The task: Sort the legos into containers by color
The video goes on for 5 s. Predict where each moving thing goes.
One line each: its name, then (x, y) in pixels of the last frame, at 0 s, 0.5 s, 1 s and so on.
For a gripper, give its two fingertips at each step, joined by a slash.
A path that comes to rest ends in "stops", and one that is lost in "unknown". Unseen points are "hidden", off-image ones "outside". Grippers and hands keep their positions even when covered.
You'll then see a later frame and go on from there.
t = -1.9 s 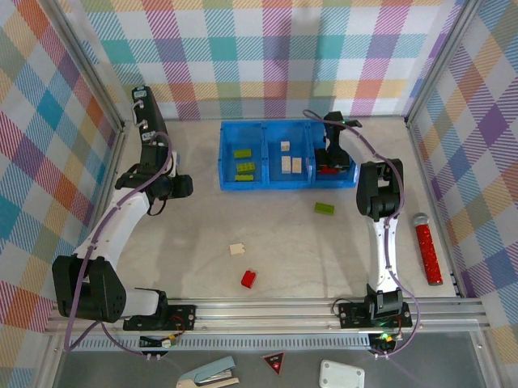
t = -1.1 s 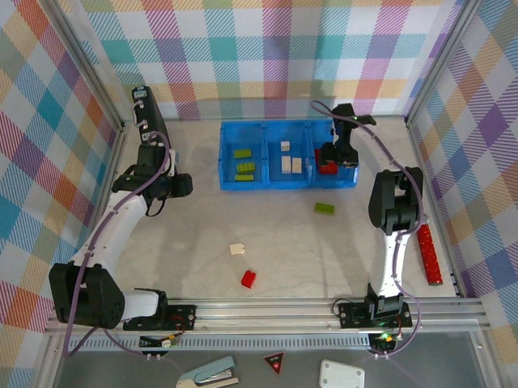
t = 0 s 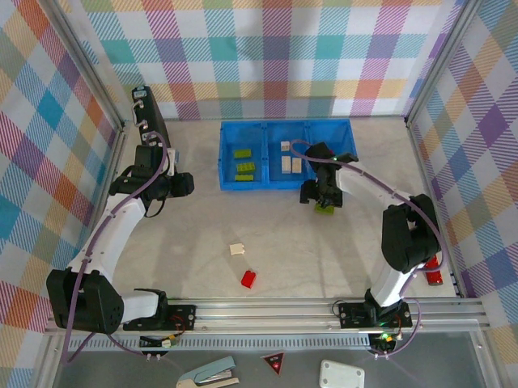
robot's right gripper: (308, 201)/(330, 203) (310, 209)/(336, 212) (310, 213)/(334, 216) (314, 209)/(335, 213) (315, 209)/(333, 212) (316, 208)/(333, 211) (288, 198)/(305, 198) (273, 203)/(286, 192) (261, 203)/(263, 187) (241, 184)/(240, 168) (232, 173)/(231, 157)

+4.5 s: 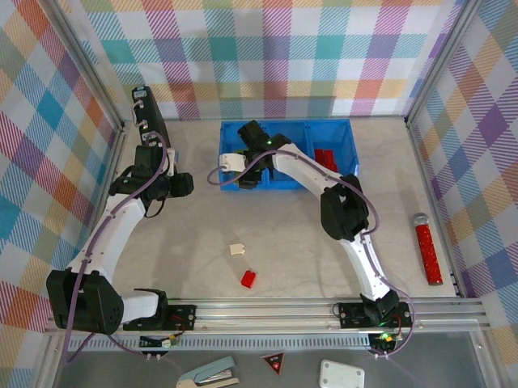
robot's left gripper: (174, 184)/(188, 183) (175, 184)/(189, 183) (175, 185)/(189, 183) (175, 185)/(189, 184) (176, 185)/(189, 184) (187, 198)/(202, 196) (212, 215)/(229, 215) (221, 236)/(241, 236) (227, 251)/(246, 250) stops
robot's right gripper: (241, 184)/(240, 168) (232, 173)/(231, 157) (231, 172)/(230, 154) (231, 167)/(231, 147) (236, 188)/(240, 169) (250, 217)/(261, 202) (273, 223)/(289, 211) (289, 232)/(306, 219) (294, 236)/(311, 224) (294, 241)/(310, 229) (294, 243)/(311, 231)

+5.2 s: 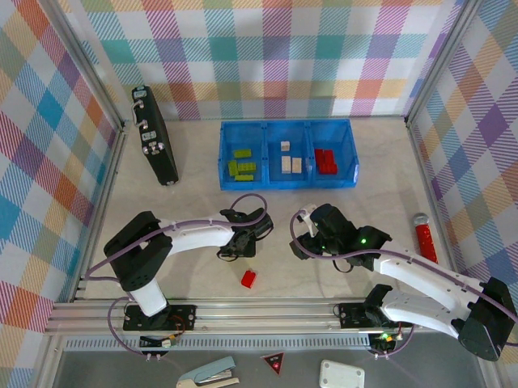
robot's left gripper: (231, 250)/(245, 250) (236, 243)/(250, 244) (257, 220)/(270, 222) (274, 195)/(287, 197) (274, 172)/(287, 174) (273, 161)/(285, 163) (272, 158)/(287, 161) (272, 162)/(287, 165) (262, 171)/(277, 174) (239, 185)/(255, 187) (203, 200)/(221, 200)
robot's right gripper: (294, 243)/(311, 232) (300, 241)/(318, 231) (315, 240)/(336, 235) (324, 248)/(347, 247) (328, 248)/(351, 250) (328, 249)/(351, 250) (328, 248)/(351, 250) (327, 249)/(349, 250) (319, 251)/(340, 249) (299, 253)/(317, 243) (280, 258)/(292, 243)

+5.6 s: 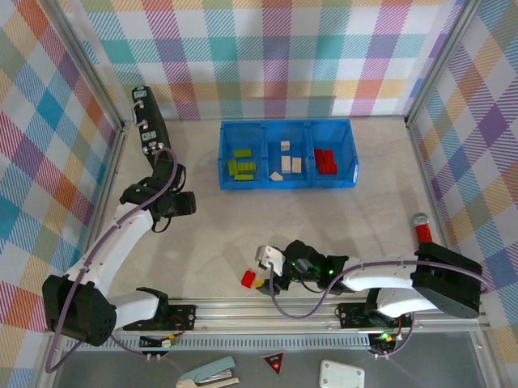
red lego brick: (248, 279) (248, 279) (248, 279) (248, 274) (265, 245) (303, 210) hidden hidden hidden hidden (322, 145)
robot's right gripper: (255, 282)/(261, 260) (250, 289)/(255, 267) (247, 287)/(252, 270) (246, 279)/(252, 265) (257, 249)/(264, 239) (306, 209)/(316, 205) (327, 165)/(338, 164) (329, 144)/(339, 145) (322, 141)/(331, 142) (320, 140)/(330, 142) (321, 138)/(337, 140)

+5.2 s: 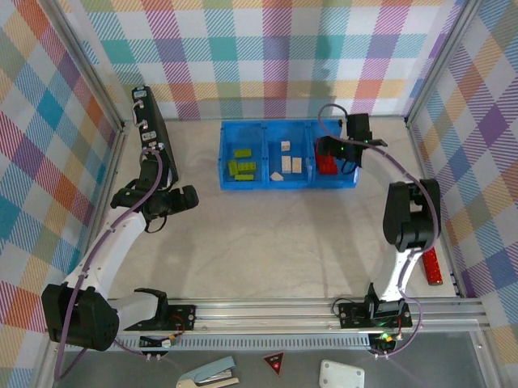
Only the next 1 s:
robot's right gripper: (322, 148)/(344, 151) (336, 182)/(363, 184) (345, 184)/(372, 186)

